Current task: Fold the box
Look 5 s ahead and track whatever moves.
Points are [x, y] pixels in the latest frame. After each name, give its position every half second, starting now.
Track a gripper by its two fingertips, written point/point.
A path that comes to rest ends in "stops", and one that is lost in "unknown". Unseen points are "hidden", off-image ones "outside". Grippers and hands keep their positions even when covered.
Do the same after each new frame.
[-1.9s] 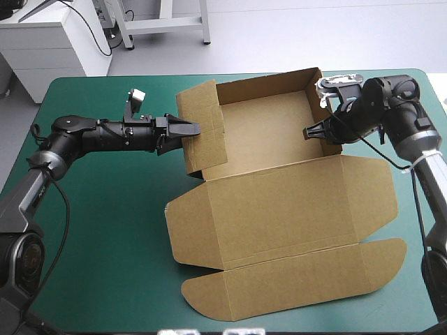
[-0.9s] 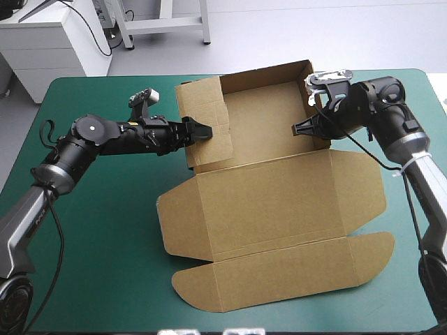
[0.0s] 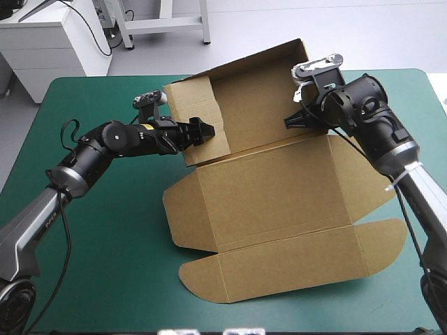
brown cardboard box: [275, 179] [288, 183] [298, 183] [300, 186] [276, 197] [261, 217] [260, 222] stops
left gripper: [214, 131]/[203, 138] [216, 130]/[205, 138] [213, 134]/[207, 138] [211, 139]/[207, 142] [193, 143]/[186, 144] [192, 154]/[185, 155] [196, 155]/[190, 155] [199, 147]/[190, 148] [199, 129]/[184, 129] [191, 104]/[168, 108] [158, 132]/[133, 130]
right gripper: [306, 111]/[312, 110] [307, 114]/[313, 112] [311, 113]/[317, 111] [312, 115]/[318, 113] [307, 132]/[313, 130] [305, 160]/[312, 159] [309, 169]/[316, 168] [307, 166]/[320, 165] [297, 148]/[324, 147] [299, 144]/[332, 143] [300, 162]/[330, 162]

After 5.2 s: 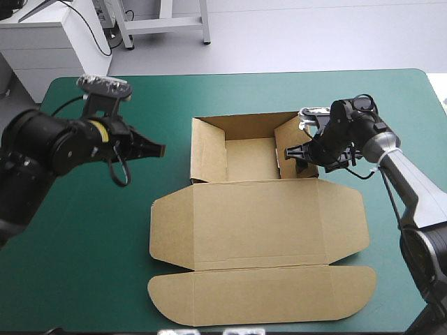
brown cardboard box: [258, 223] [259, 225] [275, 199] [332, 160] [379, 161] [383, 171] [385, 177] stops
left gripper: [142, 152]/[119, 146] [120, 209]/[90, 208] [99, 248]/[57, 256] [87, 254]/[35, 270] [86, 254]/[34, 271] [86, 254]/[34, 271] [85, 253]/[34, 271] [85, 253]/[34, 271] [86, 253]/[34, 271] [86, 254]/[34, 271] [78, 254]/[25, 272]
right gripper: [299, 172]/[328, 171] [303, 171]/[318, 170] [323, 148]/[330, 148] [387, 122]/[394, 122] [438, 127]/[446, 129] [437, 123]/[446, 128] [406, 125]/[429, 128] [361, 177]/[405, 175] [366, 240]/[416, 241] [381, 246]/[433, 254] [386, 249]/[441, 262]

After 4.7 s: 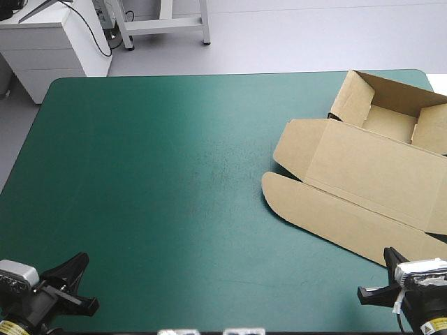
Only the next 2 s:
left gripper: [87, 254]/[34, 271] [73, 254]/[18, 273] [59, 254]/[2, 275] stops

